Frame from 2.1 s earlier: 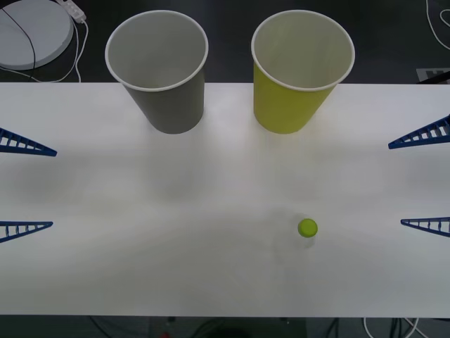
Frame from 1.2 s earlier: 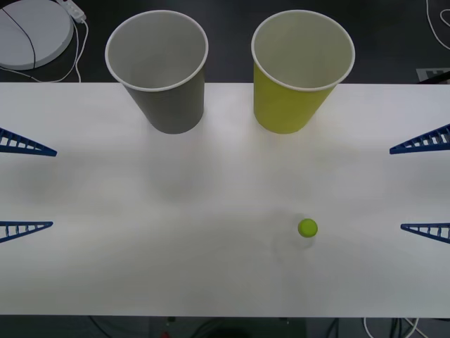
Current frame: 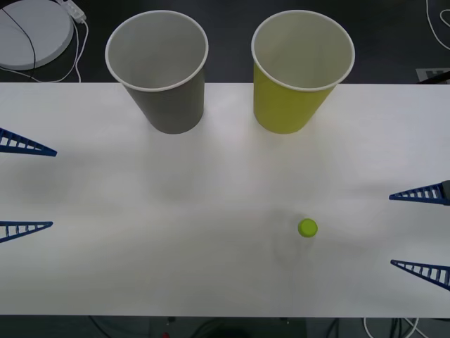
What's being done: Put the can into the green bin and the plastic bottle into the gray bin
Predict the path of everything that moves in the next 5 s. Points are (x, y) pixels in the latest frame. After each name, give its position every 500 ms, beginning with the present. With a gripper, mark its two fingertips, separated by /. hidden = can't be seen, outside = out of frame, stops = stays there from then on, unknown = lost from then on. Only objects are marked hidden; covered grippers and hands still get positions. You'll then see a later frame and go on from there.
clear plastic bottle with green cap: (296, 237) (296, 237) (296, 237) (296, 237) (296, 237) (296, 237) (295, 237) (295, 237) (301, 232) (310, 225) (321, 212)
robot's right gripper: (394, 261)/(392, 200) (377, 259)/(382, 204) (351, 262)/(355, 209) (326, 261)/(331, 209) (302, 262)/(308, 210) (289, 260)/(294, 208) (283, 257)/(288, 210) (284, 238)/(285, 229) (287, 234)/(287, 228) (299, 223)/(300, 217) (310, 207)/(310, 201)

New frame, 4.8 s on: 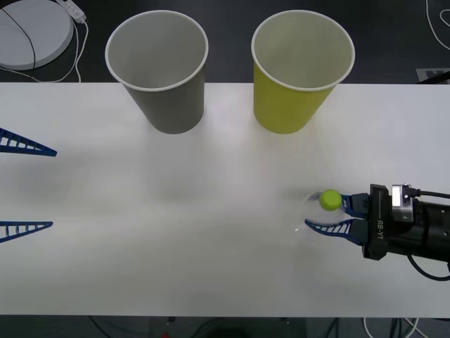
clear plastic bottle with green cap: (317, 218) (328, 202) (351, 181) (363, 160) (376, 140) (366, 121) (341, 100) (314, 75) (288, 49) (257, 30) (225, 20)
robot's right gripper: (307, 213)/(307, 208) (317, 193)/(319, 187) (338, 174)/(339, 169) (360, 155)/(361, 150) (364, 129)/(366, 124) (347, 108)/(350, 104) (320, 87)/(323, 83) (286, 57)/(289, 53) (264, 28)/(267, 25) (233, 13)/(236, 9) (197, 1)/outside

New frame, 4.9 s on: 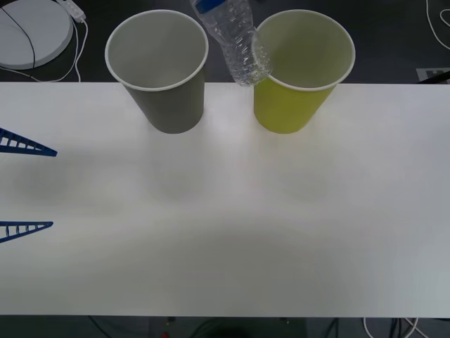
clear plastic bottle with green cap: (229, 20) (201, 14) (184, 7) (167, 5) (158, 6) (156, 7) (166, 72) (178, 79) (179, 74) (181, 78) (181, 79)
robot's right gripper: (202, 2)/outside outside outside outside outside outside (115, 9)/outside (114, 8)/outside (120, 9)/outside (143, 22)/outside (179, 39)/outside

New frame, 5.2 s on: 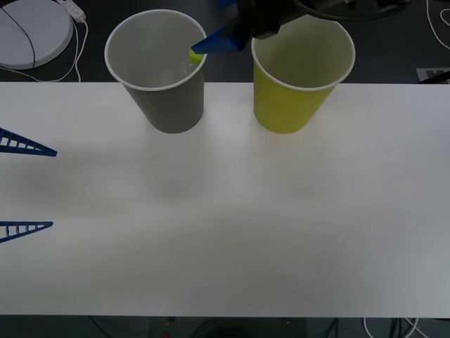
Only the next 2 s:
robot's right gripper: (197, 48)/(221, 7) (241, 80)/(260, 32) (294, 108)/(304, 55) (357, 138)/(359, 78) (410, 176)/(407, 109)

